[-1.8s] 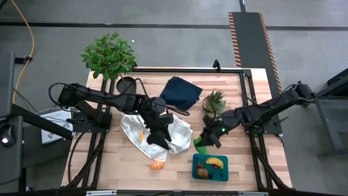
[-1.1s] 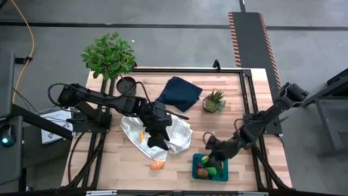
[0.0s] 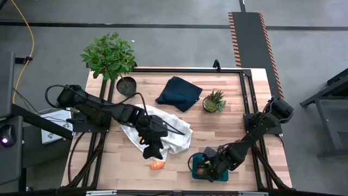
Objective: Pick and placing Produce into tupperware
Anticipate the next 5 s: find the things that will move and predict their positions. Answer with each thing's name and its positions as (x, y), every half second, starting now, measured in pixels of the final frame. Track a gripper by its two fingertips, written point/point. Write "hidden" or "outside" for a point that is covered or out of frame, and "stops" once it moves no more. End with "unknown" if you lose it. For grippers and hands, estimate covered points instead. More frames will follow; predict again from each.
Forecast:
robot's left gripper: (163, 149)/(162, 159) (162, 150)/(161, 160) (152, 158)/(151, 171) (139, 144)/(144, 156) (144, 153)/(147, 164) (147, 154)/(147, 167) (153, 157)/(154, 169) stops
robot's right gripper: (207, 169)/(210, 163) (205, 173)/(209, 165) (194, 164)/(198, 155) (182, 151)/(186, 140) (183, 150)/(187, 140) stops

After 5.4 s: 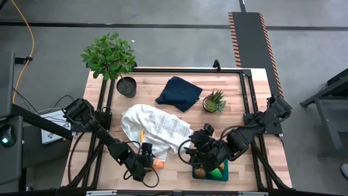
orange toy vegetable: (157, 164) (157, 164) (157, 164) (157, 165) (159, 166) (166, 165) (177, 159) (183, 155) (189, 148) (191, 146) (192, 144)
robot's left gripper: (156, 158)/(153, 170) (158, 157)/(155, 169) (157, 159)/(155, 169) (156, 162)/(154, 169) (158, 163)/(155, 170) (166, 165)/(164, 173) (176, 155)/(175, 163) (182, 151)/(180, 159) (188, 143)/(188, 152) (190, 142)/(189, 151) (192, 139)/(191, 148)
robot's right gripper: (184, 147)/(189, 138) (184, 147)/(189, 137) (185, 147)/(190, 137) (185, 147)/(190, 137) (185, 147)/(190, 137) (185, 139)/(191, 131) (201, 136)/(208, 131) (204, 145)/(205, 146) (198, 145)/(198, 145) (197, 144)/(197, 145) (194, 142)/(194, 143)

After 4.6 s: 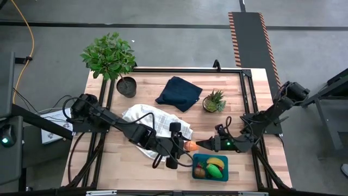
orange toy vegetable: (191, 146) (192, 144) (194, 140) (196, 137) (196, 136) (196, 136) (198, 140) (200, 148) (202, 158) (203, 163) (203, 163)
robot's left gripper: (190, 141)/(190, 150) (192, 139)/(192, 147) (194, 135)/(193, 144) (195, 132)/(194, 141) (195, 131)/(194, 140) (195, 130)/(194, 142) (185, 126)/(185, 140) (169, 131)/(169, 142) (159, 142)/(158, 152) (152, 141)/(152, 150) (148, 140)/(148, 149)
robot's right gripper: (196, 144)/(196, 144) (193, 142)/(194, 142) (191, 138)/(191, 138) (190, 136)/(191, 136) (190, 136)/(191, 136) (190, 135)/(191, 135) (190, 135)/(191, 135) (194, 150)/(196, 148) (197, 164)/(200, 161) (198, 167)/(201, 164) (200, 162)/(203, 159)

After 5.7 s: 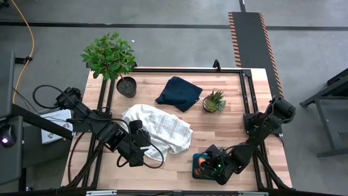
robot's left gripper: (148, 139)/(148, 148) (139, 127)/(141, 136) (123, 120)/(127, 128) (122, 131)/(126, 135) (133, 131)/(138, 135) (137, 133)/(143, 136) (139, 133)/(146, 136) (137, 133)/(144, 136) (136, 133)/(142, 135) (138, 135)/(144, 137) (140, 135)/(144, 137)
robot's right gripper: (201, 165)/(205, 161) (192, 164)/(196, 159) (188, 147)/(193, 141) (186, 143)/(191, 136) (188, 111)/(194, 105) (194, 95)/(199, 89) (198, 90)/(202, 83) (204, 83)/(208, 76) stops

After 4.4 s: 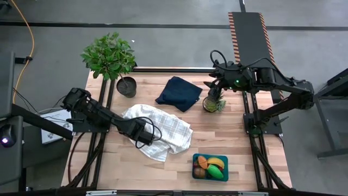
small yellow produce piece: hidden hidden hidden hidden (171, 131) (176, 123) (182, 114) (184, 111) stops
robot's left gripper: (137, 134)/(143, 137) (139, 135)/(144, 137) (142, 136)/(143, 137) (152, 139)/(152, 139) (170, 132)/(170, 132) (182, 116)/(183, 116) (184, 111)/(184, 111) stops
robot's right gripper: (204, 82)/(208, 76) (204, 82)/(208, 76) (204, 82)/(208, 76) (203, 85)/(207, 78) (200, 102)/(202, 95) (192, 104)/(193, 101) (190, 105)/(190, 103) (186, 106)/(186, 103) stops

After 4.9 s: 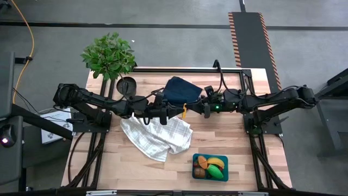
small yellow produce piece: (184, 111) (184, 111) (184, 111) (184, 111) (184, 111) (186, 119) (194, 137) (198, 149) (200, 158) (202, 162) (205, 162)
robot's left gripper: (184, 110)/(184, 110) (184, 110)/(184, 110) (184, 110)/(184, 110) (184, 109)/(185, 113) (183, 118)/(183, 122) (179, 127)/(180, 132) (168, 140)/(168, 145) (161, 141)/(162, 146) (159, 140)/(160, 146) stops
robot's right gripper: (184, 105)/(184, 105) (184, 105)/(184, 105) (184, 105)/(184, 105) (184, 105)/(184, 105) (184, 105)/(184, 105) (185, 112)/(185, 112) (190, 131)/(190, 130) (195, 143)/(195, 143) (202, 147)/(202, 147) (204, 160)/(204, 160) (209, 166)/(209, 166)

